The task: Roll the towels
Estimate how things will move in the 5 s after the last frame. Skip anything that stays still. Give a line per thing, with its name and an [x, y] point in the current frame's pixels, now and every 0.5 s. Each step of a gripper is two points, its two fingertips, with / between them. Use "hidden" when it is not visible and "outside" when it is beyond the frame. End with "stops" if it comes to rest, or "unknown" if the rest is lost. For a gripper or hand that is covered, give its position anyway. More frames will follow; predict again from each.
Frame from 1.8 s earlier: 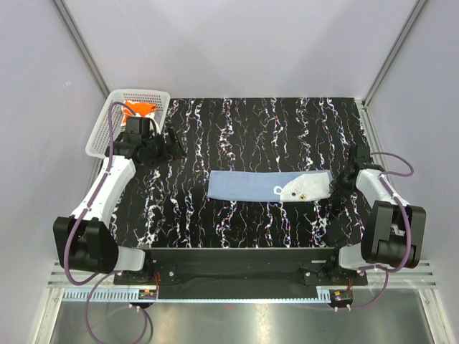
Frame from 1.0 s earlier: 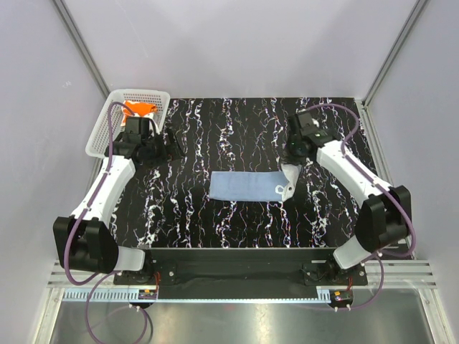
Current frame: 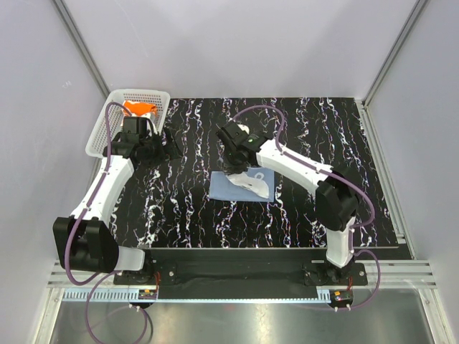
robot's left gripper: [160, 163]/[181, 155] [159, 163]/[181, 155] [159, 163]/[180, 155] [159, 163]/[180, 155] [167, 164]/[188, 158] [175, 168]/[196, 165] [180, 170]/[200, 169] [208, 166]/[222, 167] [214, 175]/[221, 175] [219, 174]/[219, 174] [214, 173]/[214, 173]
robot's right gripper: [228, 173]/[228, 173] [218, 187]/[218, 187] [208, 198]/[216, 198] [205, 183]/[221, 183] [251, 189]/[251, 189] [248, 200]/[248, 200] [253, 202]/[253, 202] [259, 199]/[259, 199] [265, 211]/[265, 211] stops

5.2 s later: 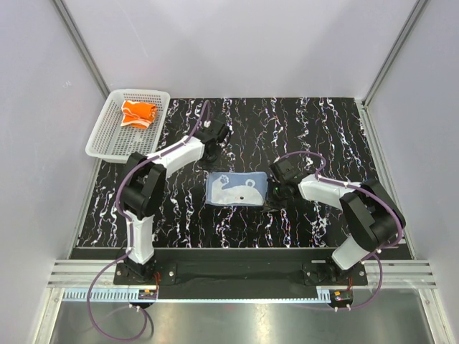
blue polar bear towel: [237, 189] [235, 188] [235, 188] [235, 189] [233, 192] [233, 194] [231, 195] [229, 195] [229, 195] [230, 194] [234, 193]
robot's left gripper: [211, 170]/[211, 170] [203, 169]/[211, 169] [194, 163]/[215, 165] [198, 162]/[220, 166] [195, 168]/[217, 171] [204, 179]/[221, 182] [240, 206]/[246, 209] [245, 219]/[247, 219] [246, 219]/[248, 220] [246, 219]/[247, 220] [241, 217]/[243, 218]
robot's right gripper: [263, 210]/[263, 210] [261, 210]/[261, 210] [254, 188]/[264, 190] [266, 191]/[273, 194] [257, 208]/[260, 209] [258, 196]/[263, 197] [265, 190]/[265, 190] [258, 191]/[258, 191] [260, 200]/[260, 200] [262, 198]/[262, 198] [272, 173]/[272, 173]

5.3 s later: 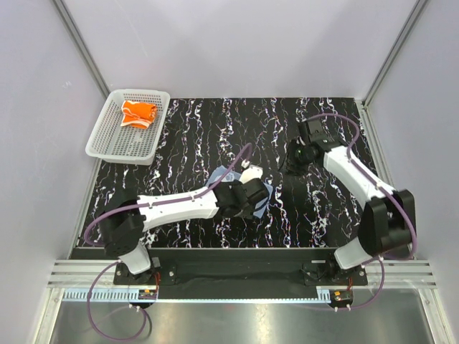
robot's left gripper: [239, 206]/[248, 209] [251, 209]/[261, 216] [255, 208]/[265, 217] [262, 211]/[264, 213] [256, 212]/[256, 212] [261, 211]/[261, 211] [259, 208]/[259, 208] [256, 207]/[256, 207] [249, 214]/[249, 214] [239, 214]/[239, 214] [236, 214]/[236, 214]
robot's right gripper: [280, 171]/[285, 173] [296, 188]/[303, 192] [299, 193]/[306, 197] [298, 194]/[304, 197] [286, 196]/[292, 199] [271, 192]/[278, 199] [268, 193]/[275, 199] [269, 197]/[270, 198] [269, 180]/[279, 186] [269, 180]/[275, 184] [257, 193]/[258, 194]

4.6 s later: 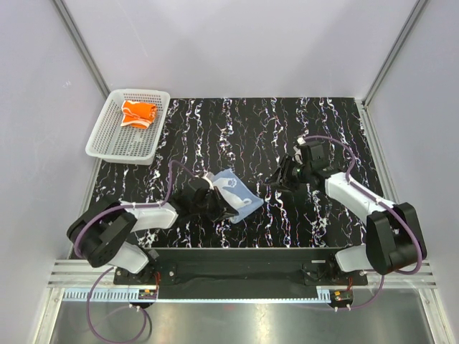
blue polar bear towel: [235, 196] [231, 196] [229, 196] [230, 194] [231, 193] [230, 192] [228, 191] [225, 190] stops
robot's left gripper: [238, 213]/[238, 213] [235, 214]/[235, 214] [233, 214]/[233, 214] [235, 211]/[235, 211] [236, 210]/[236, 210] [234, 210]/[234, 210] [214, 204]/[223, 203] [236, 202]/[245, 206] [233, 210]/[242, 214] [229, 208]/[239, 213] [222, 208]/[233, 214]
robot's right gripper: [266, 184]/[271, 187] [254, 194]/[255, 194] [248, 202]/[248, 202] [246, 202]/[246, 202] [246, 205]/[246, 205] [244, 203]/[244, 203] [242, 201]/[242, 201] stops

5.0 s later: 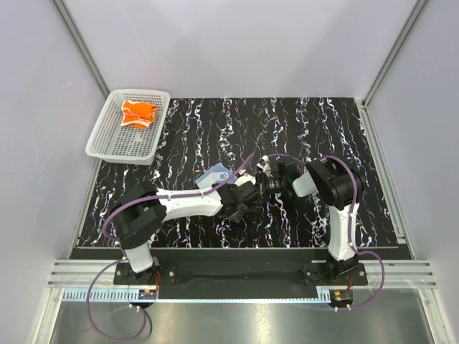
blue polar bear towel: [224, 188] [224, 188] [224, 188] [224, 188] [224, 186] [224, 184] [225, 183] [228, 184] [232, 189] [237, 193] [237, 195]
robot's left gripper: [222, 208]/[233, 214] [221, 205]/[231, 211] [233, 201]/[243, 209] [234, 204]/[244, 211] [225, 203]/[234, 209] [229, 198]/[240, 205] [228, 206]/[230, 207] [235, 206]/[235, 206] [241, 213]/[241, 213] [244, 214]/[244, 214] [245, 215]/[245, 215]
robot's right gripper: [241, 201]/[241, 201] [241, 201]/[241, 201] [241, 201]/[241, 201] [241, 201]/[241, 201] [241, 201]/[241, 201] [241, 201]/[241, 201] [242, 201]/[242, 201] [242, 194]/[248, 198] [255, 193]/[263, 199] [261, 203]/[269, 210] [249, 197]/[257, 204]

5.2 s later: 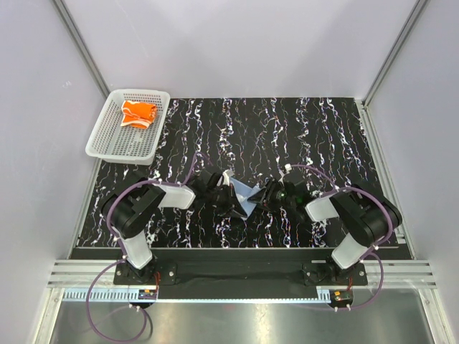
robot's left gripper: [247, 216]/[247, 216] [231, 213]/[239, 212] [231, 207]/[242, 211] [239, 209]/[251, 216] [248, 214]/[260, 223] [248, 217]/[259, 226] [249, 217]/[254, 221] [250, 218]/[250, 218] [246, 222]/[246, 222] [243, 215]/[244, 215] [240, 215]/[241, 215]
robot's right gripper: [249, 199]/[252, 203] [255, 202]/[256, 203] [258, 205]/[260, 206] [257, 208]/[259, 209] [257, 209]/[259, 210] [257, 209]/[258, 210] [255, 208]/[256, 208] [255, 208]/[258, 209] [262, 199]/[275, 205] [263, 186]/[275, 193] [250, 201]/[261, 209]

